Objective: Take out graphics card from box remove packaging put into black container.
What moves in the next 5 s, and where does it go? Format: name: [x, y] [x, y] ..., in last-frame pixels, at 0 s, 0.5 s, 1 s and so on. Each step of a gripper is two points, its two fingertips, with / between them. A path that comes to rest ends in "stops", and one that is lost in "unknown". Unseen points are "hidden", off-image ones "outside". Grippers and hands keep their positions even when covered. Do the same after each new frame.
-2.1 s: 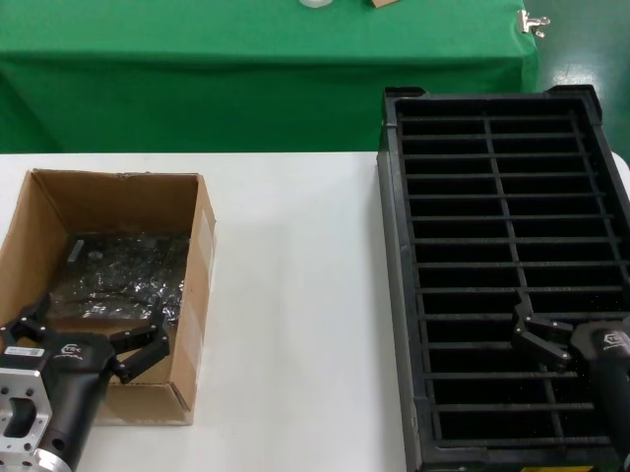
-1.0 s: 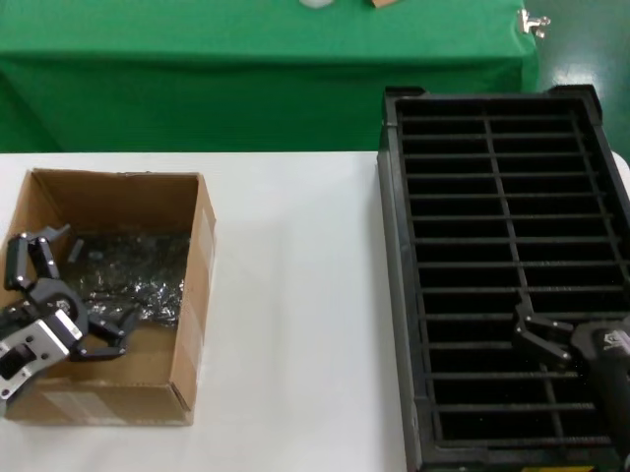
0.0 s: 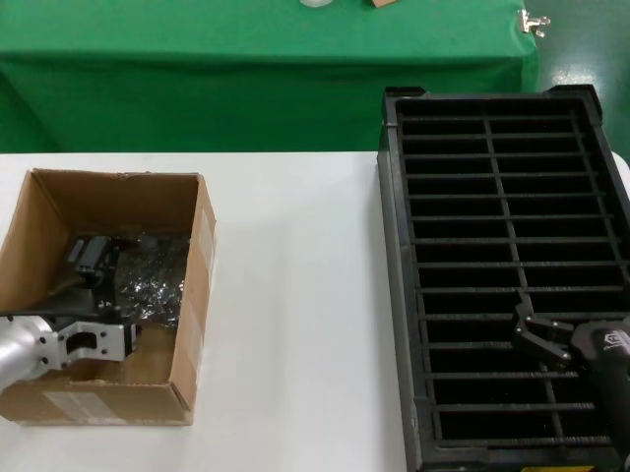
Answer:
translucent anti-static bag: [120, 279] [120, 279] [120, 278] [122, 270] [122, 266] [119, 255] [98, 204] [107, 189] [132, 203] [146, 213] [146, 214]
black graphics card with metal bracket: [124, 274] [124, 274] [124, 274] [125, 267] [125, 265] [120, 255] [99, 211] [114, 197] [143, 212] [157, 223] [157, 226]
robot's left gripper: [131, 248]/[136, 330] [120, 247]/[124, 321] [121, 254]/[124, 305] [122, 256]/[123, 283] [124, 275]/[125, 283] [112, 265]/[112, 270] [76, 194]/[77, 199] [63, 149]/[66, 155] [129, 195]/[130, 201] stops
robot's right gripper: [517, 295]/[622, 284] [517, 295]/[622, 284] [517, 295]/[622, 284] [517, 295]/[622, 284] [517, 295]/[622, 284] [517, 295]/[622, 284] [517, 295]/[622, 284] [517, 295]/[622, 284] [517, 295]/[622, 284] [512, 293]/[617, 281] [387, 300]/[479, 249]

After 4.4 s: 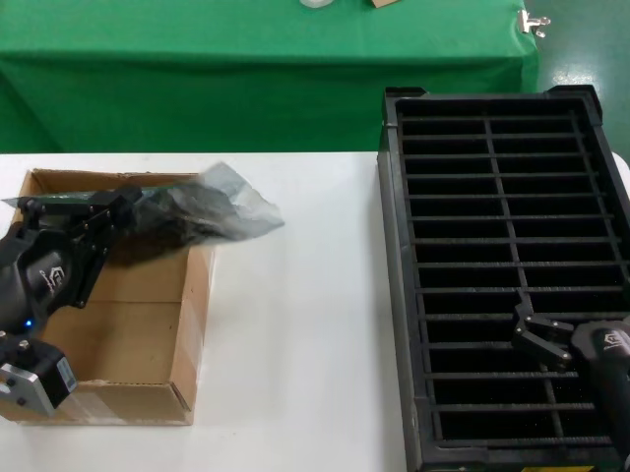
robot's right gripper: [517, 295]/[622, 284] [416, 289]/[514, 248] [332, 318]/[404, 244] [289, 283]/[336, 220] [264, 250]/[283, 223] [249, 238]/[255, 229] [236, 239]/[239, 233] [238, 243]/[241, 237] [231, 237]/[233, 231] [228, 247]/[230, 241] [257, 239]/[259, 232]

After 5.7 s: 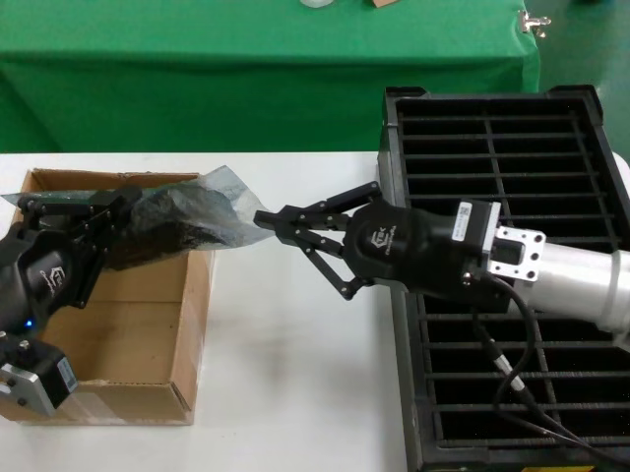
translucent anti-static bag: [145, 215] [142, 214] [141, 213] [140, 213] [138, 215] [135, 217] [134, 217] [134, 216] [134, 216] [133, 215] [133, 208]
robot's right gripper: [262, 226]/[263, 220] [240, 230]/[242, 224] [231, 239]/[233, 233] [234, 221]/[236, 216] [218, 229]/[219, 224] [209, 232]/[212, 224] [205, 230]/[210, 213] [202, 224]/[204, 216] [198, 222]/[200, 215] [187, 227]/[195, 205] [179, 220]/[186, 201]

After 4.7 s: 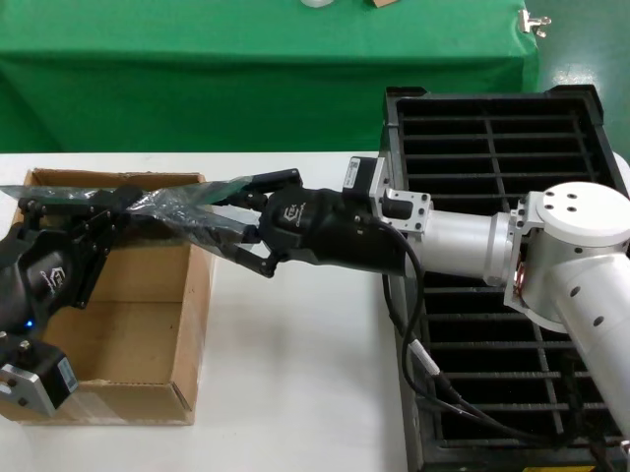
translucent anti-static bag: [133, 213] [133, 206] [135, 204] [141, 198] [140, 206] [137, 217] [146, 213] [142, 210] [140, 194] stops
black graphics card with metal bracket: [152, 218] [151, 216] [155, 213] [164, 204] [160, 211] [154, 223] [171, 216] [230, 201] [374, 212] [426, 256] [477, 299]
robot's right gripper: [183, 223]/[191, 201] [178, 217]/[183, 205] [191, 211]/[196, 199] [207, 194]/[212, 181] [185, 231]/[189, 218] [186, 225]/[189, 211] [214, 202]/[218, 188] [280, 190]/[284, 175] [411, 207]/[416, 191] [481, 285]/[482, 269] [478, 292]/[477, 278]

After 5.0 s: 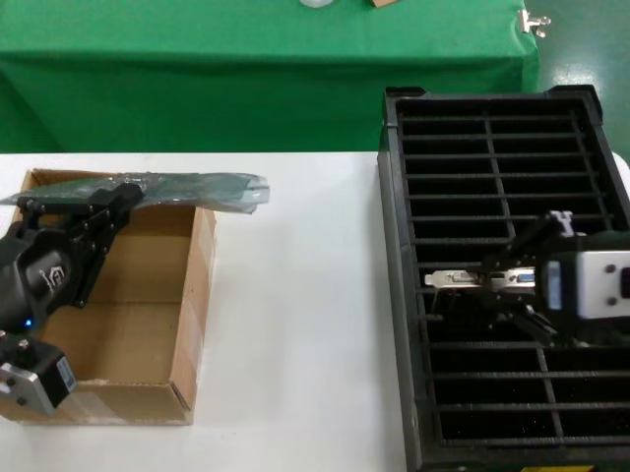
black graphics card with metal bracket: [477, 299] [480, 316] [480, 330] [484, 336] [496, 334] [486, 324] [486, 334] [483, 346] [486, 353] [493, 352] [486, 357]
robot's right gripper: [478, 292]/[477, 278] [473, 299]/[473, 285] [480, 322]/[480, 307] [487, 323]/[489, 309] [504, 323]/[506, 309] [492, 306]/[493, 292] [489, 316]/[491, 303] [486, 341]/[487, 327] [489, 347]/[489, 334] [500, 347]/[501, 334] [485, 358]/[485, 345]

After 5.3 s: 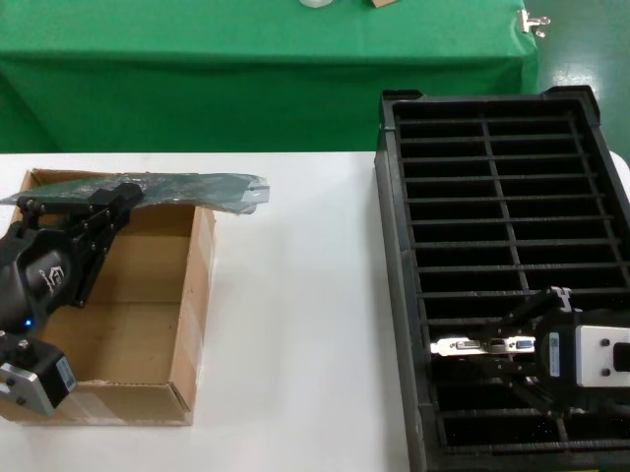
translucent anti-static bag: [140, 194] [140, 194] [140, 194] [140, 194] [140, 194] [210, 184] [258, 238] [274, 285] [302, 310] [314, 321] [314, 321]
robot's left gripper: [129, 195]/[131, 201] [129, 195]/[131, 201] [129, 195]/[131, 201] [129, 195]/[131, 201] [129, 195]/[131, 201] [166, 177]/[171, 183] [235, 267]/[240, 270] [243, 280]/[249, 281] [204, 222]/[226, 229] [27, 90]/[97, 139] [36, 115]/[137, 174]
robot's right gripper: [480, 358]/[480, 342] [483, 368]/[484, 331] [442, 308]/[463, 237] [489, 213]/[582, 151] [524, 209]/outside [516, 227]/[624, 204] [528, 239]/outside [521, 245]/[628, 218] [503, 244]/[612, 211] [501, 244]/[610, 211] [508, 251]/[617, 223]

